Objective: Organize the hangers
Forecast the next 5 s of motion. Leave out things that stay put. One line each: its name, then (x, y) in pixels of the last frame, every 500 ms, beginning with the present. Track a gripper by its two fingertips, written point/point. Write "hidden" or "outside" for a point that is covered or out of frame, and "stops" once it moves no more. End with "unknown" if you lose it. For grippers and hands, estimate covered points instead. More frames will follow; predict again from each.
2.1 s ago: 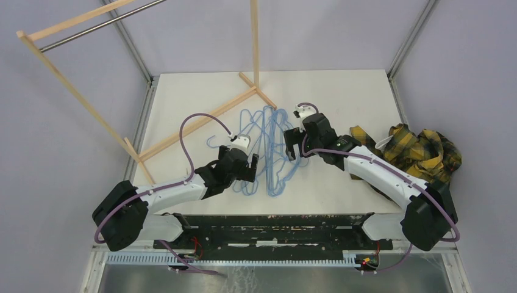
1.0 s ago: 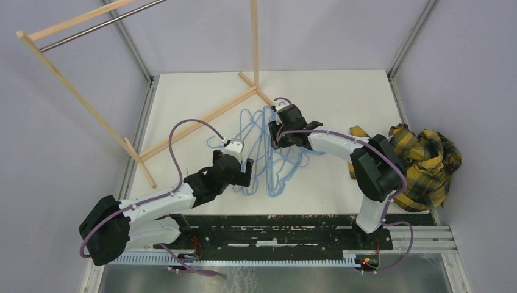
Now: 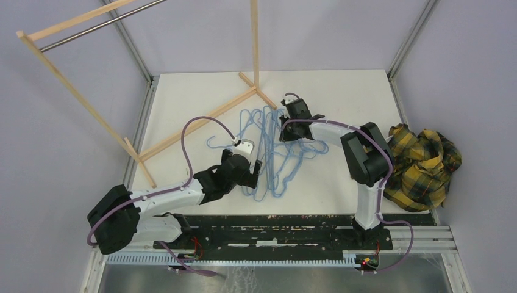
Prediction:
blue wire hanger: (257, 154) (257, 154) (254, 154) (246, 154) (237, 156) (242, 157) (246, 155) (248, 159) (253, 166) (256, 168) (256, 168)
blue wire hanger: (280, 150) (280, 150) (281, 149) (282, 144) (283, 141) (284, 138) (284, 133) (283, 138) (279, 150) stops
robot's left gripper: (236, 166)/(257, 173) (240, 159)/(260, 168) (241, 157)/(258, 165) (236, 163)/(253, 169) (244, 167)/(244, 167) (251, 163)/(251, 163) (254, 159)/(254, 159) (254, 154)/(254, 154) (247, 145)/(247, 145) (250, 164)/(260, 167) (255, 193)/(264, 197)
robot's right gripper: (281, 139)/(281, 139) (280, 131)/(280, 131) (281, 133)/(281, 133) (285, 130)/(285, 130) (287, 129)/(287, 129) (286, 133)/(292, 133) (284, 136)/(293, 135) (284, 141)/(285, 141) (293, 144)/(294, 144) stops

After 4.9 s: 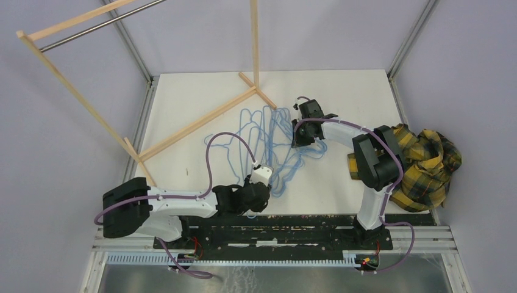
blue wire hanger: (256, 168) (256, 168) (256, 169) (247, 154) (216, 70) (214, 33) (205, 28) (205, 28) (225, 21) (247, 17) (254, 16)
blue wire hanger: (238, 150) (238, 150) (228, 153) stops
robot's left gripper: (256, 193)/(265, 198) (255, 193)/(262, 196) (261, 197)/(261, 197) (262, 170)/(262, 170) (244, 96)/(244, 96) (239, 55)/(239, 55) (232, 53)/(232, 53) (230, 54)/(230, 54) (248, 50)/(248, 50) (260, 46)/(260, 46) (268, 43)/(268, 43)
robot's right gripper: (293, 146)/(295, 145) (293, 146)/(296, 146) (294, 146)/(297, 146) (295, 146)/(297, 146) (294, 146)/(297, 146) (293, 139)/(295, 138) (293, 135)/(296, 135) (294, 135)/(297, 135) (295, 135)/(298, 135) stops

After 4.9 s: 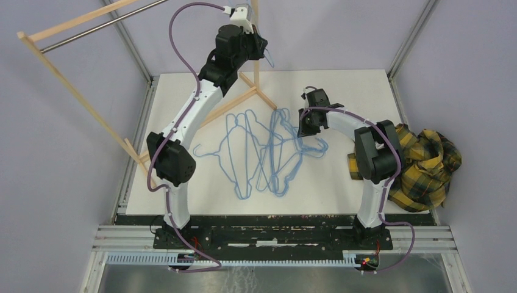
robot's left gripper: (267, 42)/(267, 42) (264, 46)/(266, 46) (251, 48)/(273, 49) (245, 70)/(267, 75) (234, 106)/(254, 112) (234, 121)/(254, 127) (260, 152)/(279, 163) (271, 167)/(289, 179) (272, 172)/(289, 184) (267, 172)/(284, 183) (261, 175)/(278, 187)
robot's right gripper: (299, 135)/(302, 135) (298, 135)/(302, 135) (297, 136)/(306, 136) (296, 137)/(305, 137) (287, 140)/(295, 140) (286, 142)/(288, 142) (289, 130)/(290, 129) (290, 132)/(291, 132) (289, 131)/(290, 131) (290, 141)/(296, 141) (295, 144)/(305, 144)

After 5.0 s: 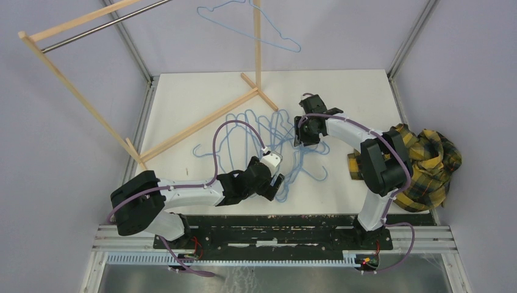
blue wire hanger: (284, 156) (284, 157) (286, 156) (286, 156) (287, 152) (285, 154) (274, 150) (245, 126) (195, 59) (197, 41) (194, 38)
blue wire hanger: (291, 159) (291, 158) (293, 157) (294, 157) (295, 158) (298, 166) stops
blue wire hanger: (293, 155) (294, 155) (297, 153) (298, 153) (301, 152) (305, 157) (307, 160) stops
robot's left gripper: (261, 175)/(278, 187) (261, 175)/(278, 187) (265, 180)/(281, 193) (275, 182)/(291, 196) (278, 184)/(290, 194) (284, 187)/(285, 188) (278, 181)/(279, 182) (263, 160)/(264, 161) (235, 79)/(236, 78) (234, 59)/(235, 58) (228, 56)/(229, 55)
robot's right gripper: (295, 144)/(304, 144) (298, 145)/(299, 145) (301, 140)/(301, 140) (301, 139)/(301, 139) (298, 133)/(298, 133) (297, 134)/(297, 134) (296, 135)/(316, 135) (312, 137)/(333, 138) (307, 141)/(327, 142) stops

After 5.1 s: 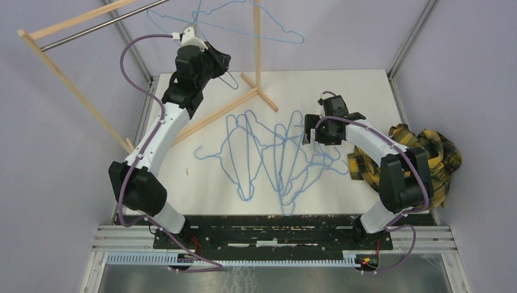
blue wire hanger: (194, 38) (218, 28) (227, 25) (231, 26) (234, 29) stops
robot's left gripper: (229, 57)/(230, 56) (249, 50)/(249, 49) (254, 56)/(261, 53) (239, 57)/(259, 52) (214, 81)/(237, 80) (207, 114)/(229, 113) (209, 142)/(229, 141) (213, 149)/(233, 148) (215, 152)/(234, 150) stops
robot's right gripper: (304, 142)/(324, 143) (304, 142)/(324, 143) (303, 143)/(323, 145) (303, 142)/(323, 143) (302, 147)/(322, 148) (287, 152)/(306, 149) (297, 152)/(311, 151) (300, 149)/(307, 150) (297, 138)/(305, 139) (300, 134)/(304, 136) (304, 130)/(304, 130)

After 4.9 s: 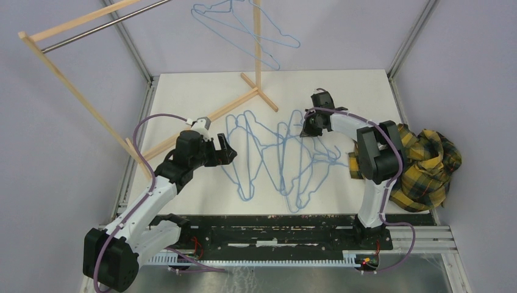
blue wire hanger: (301, 166) (300, 165) (297, 172) (297, 174) (298, 175) (298, 176) (294, 174) (285, 167) (273, 159) (261, 149) (238, 136)
robot's left gripper: (217, 154)/(236, 153) (220, 156)/(239, 155) (256, 162)/(275, 167) (274, 163)/(293, 170) (274, 163)/(293, 170) (271, 167)/(290, 174) (264, 172)/(283, 178) (265, 172)/(285, 179) (282, 175)/(302, 184) (284, 179)/(289, 181) (270, 176)/(270, 176)
robot's right gripper: (303, 135)/(303, 135) (306, 119)/(306, 119) (303, 120)/(303, 120) (299, 125)/(301, 126) (296, 127)/(309, 130) (302, 170)/(312, 170) (297, 175)/(303, 175) (301, 169)/(301, 169) (295, 156)/(295, 156) (296, 150)/(296, 150) (291, 154)/(309, 153)

